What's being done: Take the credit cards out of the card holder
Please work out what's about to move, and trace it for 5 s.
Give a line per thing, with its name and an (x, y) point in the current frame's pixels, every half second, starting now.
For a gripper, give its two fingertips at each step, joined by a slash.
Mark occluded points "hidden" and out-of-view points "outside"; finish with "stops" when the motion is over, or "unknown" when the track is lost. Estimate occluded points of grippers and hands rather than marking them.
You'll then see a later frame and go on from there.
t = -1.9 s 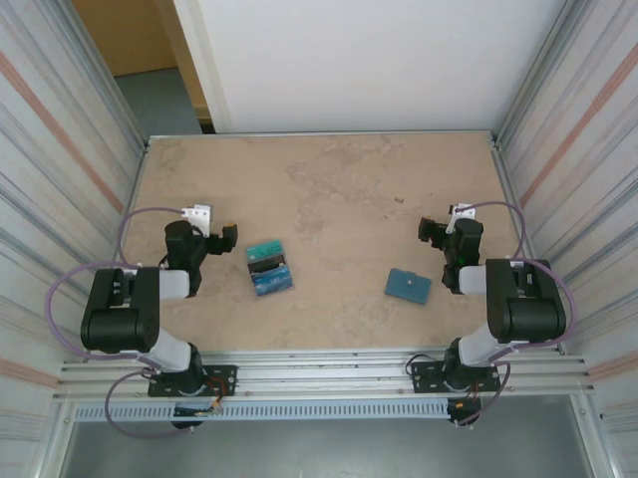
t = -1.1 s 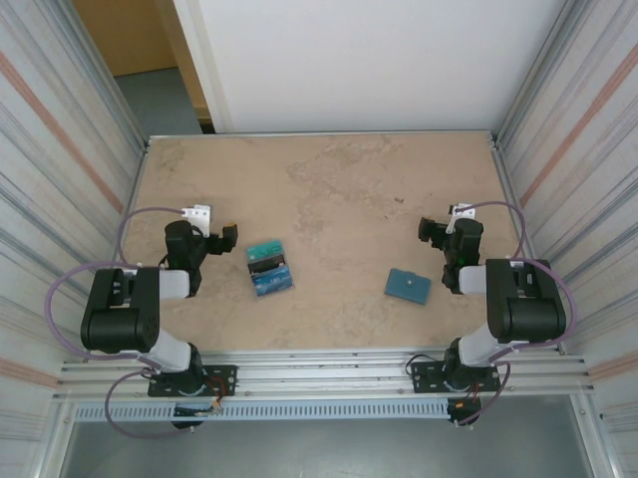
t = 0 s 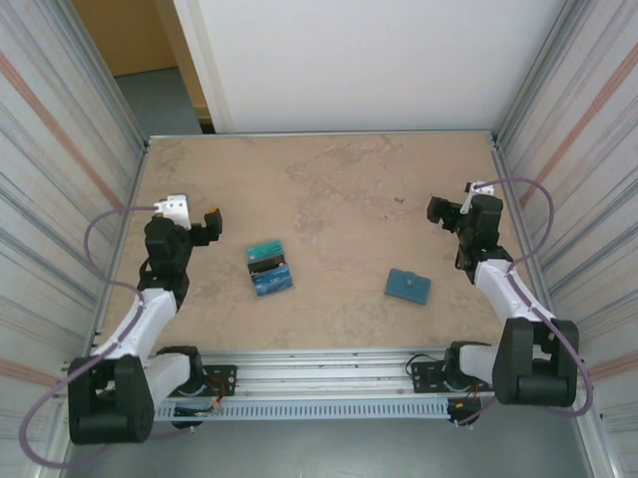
blue card holder: (408, 286) (408, 286) (406, 287) (402, 291) (398, 294) (396, 291) (398, 290) (399, 290) (400, 290) (394, 277) (388, 262)
robot's left gripper: (175, 211)/(211, 208) (207, 211)/(246, 214) (219, 211)/(257, 214) (219, 211)/(257, 213) (221, 209)/(259, 211) (223, 208)/(260, 209) (223, 209)/(260, 211) (225, 209)/(262, 211) (225, 209)/(262, 211) (224, 206)/(261, 205) (246, 210)/(279, 203)
robot's right gripper: (440, 199)/(475, 208) (413, 237)/(443, 250) (397, 257)/(427, 271) (394, 269)/(422, 282) (392, 286)/(419, 300) (385, 296)/(409, 306) (391, 290)/(417, 302) (386, 286)/(419, 297) (383, 291)/(416, 297) (383, 291)/(405, 292) (378, 274)/(397, 274)

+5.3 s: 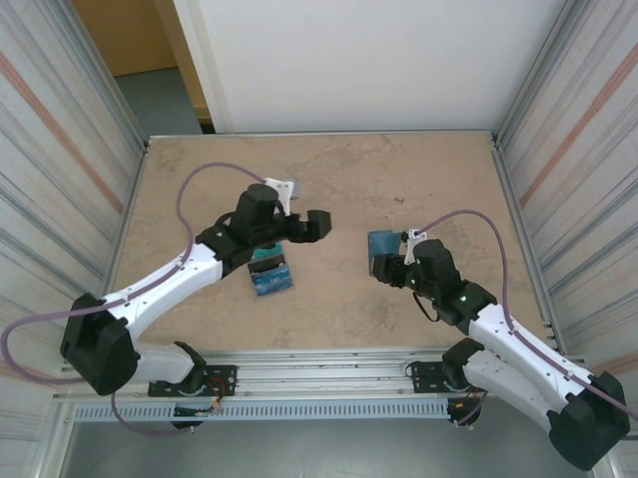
blue card holder: (384, 253) (378, 251) (373, 250) (370, 245) (361, 238) (341, 227) (342, 231) (342, 231) (340, 228) stops
robot's left gripper: (300, 216)/(330, 217) (350, 225)/(372, 232) (363, 231)/(376, 234) (365, 227)/(369, 228) (358, 225)/(361, 226) (334, 206)/(336, 208) (337, 213)/(338, 214) (329, 220)/(337, 224) (327, 231)/(331, 234) (329, 231)/(330, 232) (332, 231)/(332, 231)
robot's right gripper: (377, 258)/(393, 258) (371, 252)/(387, 251) (365, 254)/(381, 252) (362, 250)/(377, 248) (351, 241)/(379, 234) (346, 248)/(362, 238) (342, 246)/(346, 242) (342, 240)/(345, 239) (337, 238)/(340, 237) (336, 235)/(341, 234) (345, 230)/(356, 225)

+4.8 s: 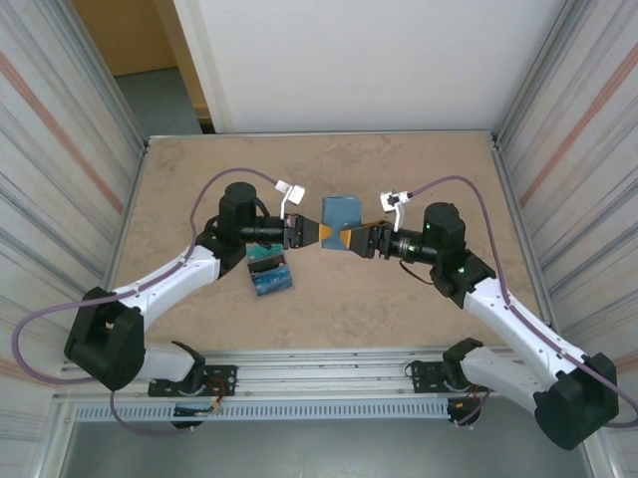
blue card holder: (341, 223) (345, 228) (345, 235) (346, 233) (346, 233) (347, 229) (345, 229) (333, 235) stops
robot's left gripper: (331, 231)/(331, 231) (334, 235)/(334, 236) (334, 241)/(334, 241) (337, 239)/(338, 239) (335, 237)/(340, 239) (335, 238)/(337, 239) (337, 239)/(337, 239) (324, 244)/(326, 244) stops
robot's right gripper: (343, 232)/(353, 228) (349, 224)/(360, 218) (351, 222)/(361, 217) (351, 222)/(354, 220) (353, 220)/(356, 220) (354, 217)/(356, 217) (352, 218)/(355, 219) (362, 220)/(376, 225) (340, 234)/(350, 235) (335, 233)/(345, 233) (333, 234)/(345, 234)

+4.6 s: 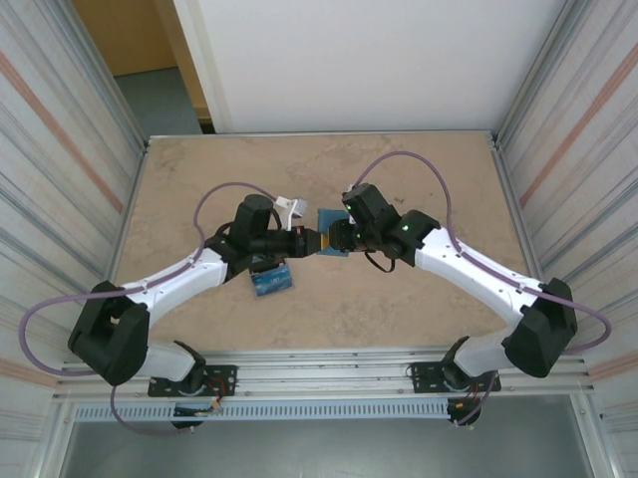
blue card holder: (333, 233) (332, 233) (332, 233) (332, 233) (333, 233) (334, 232) (333, 230) (332, 225) (331, 220) stops
robot's left gripper: (326, 242)/(327, 242) (326, 243)/(328, 243) (325, 242)/(327, 242) (325, 242)/(327, 242) (326, 242)/(328, 242) (323, 239)/(325, 239) (322, 238)/(323, 239) (322, 234)/(322, 235) (320, 224)/(320, 225) (323, 227)/(323, 228) (325, 228)/(325, 229)
robot's right gripper: (335, 234)/(345, 234) (332, 234)/(344, 234) (338, 232)/(343, 232) (340, 232)/(341, 232) (346, 230)/(347, 230) (353, 228)/(356, 229) (358, 224)/(369, 227) (351, 218)/(358, 218) (354, 222)/(358, 220) (351, 221)/(355, 219) (346, 221)/(348, 220)

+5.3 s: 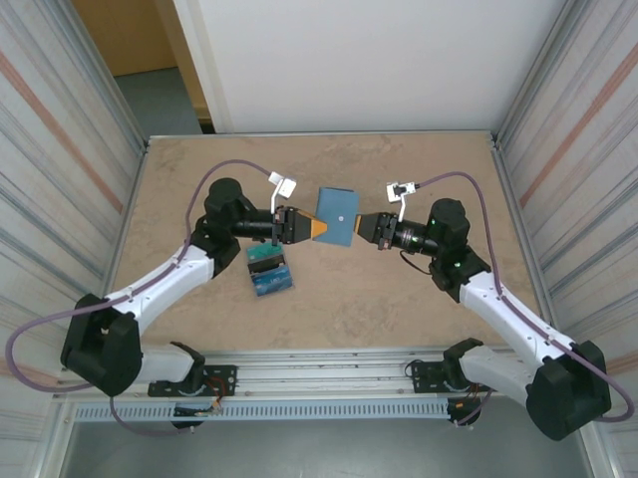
blue card holder: (336, 217) (345, 220) (351, 221) (358, 223) (360, 221) (362, 220) (364, 218) (364, 215) stops
robot's left gripper: (327, 226)/(327, 227) (339, 229)/(342, 230) (349, 227)/(355, 230) (349, 230)/(358, 230) (355, 231)/(359, 231) (356, 228)/(361, 229) (359, 229)/(360, 229) (359, 229)/(359, 229) (361, 223)/(361, 223) stops
robot's right gripper: (349, 219)/(349, 219) (361, 223)/(362, 223) (365, 224)/(367, 224) (372, 226)/(374, 226) (375, 225)/(377, 225) (374, 220)/(376, 220) (379, 221)/(380, 221) (374, 223)/(375, 223) (367, 222)/(381, 221) (371, 218)/(382, 217) (376, 217)/(386, 216)

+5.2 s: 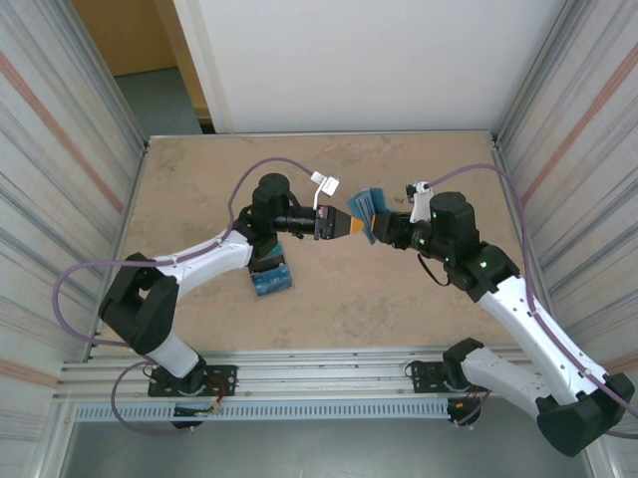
robot's right gripper: (375, 216)/(388, 216) (379, 216)/(383, 216) (381, 216)/(383, 216) (378, 220)/(379, 219) (381, 218)/(382, 218) (384, 214)/(389, 214) (368, 228)/(387, 221) (368, 225)/(375, 223) (372, 222)/(374, 222) (375, 219)/(377, 220) (379, 217)/(381, 218)

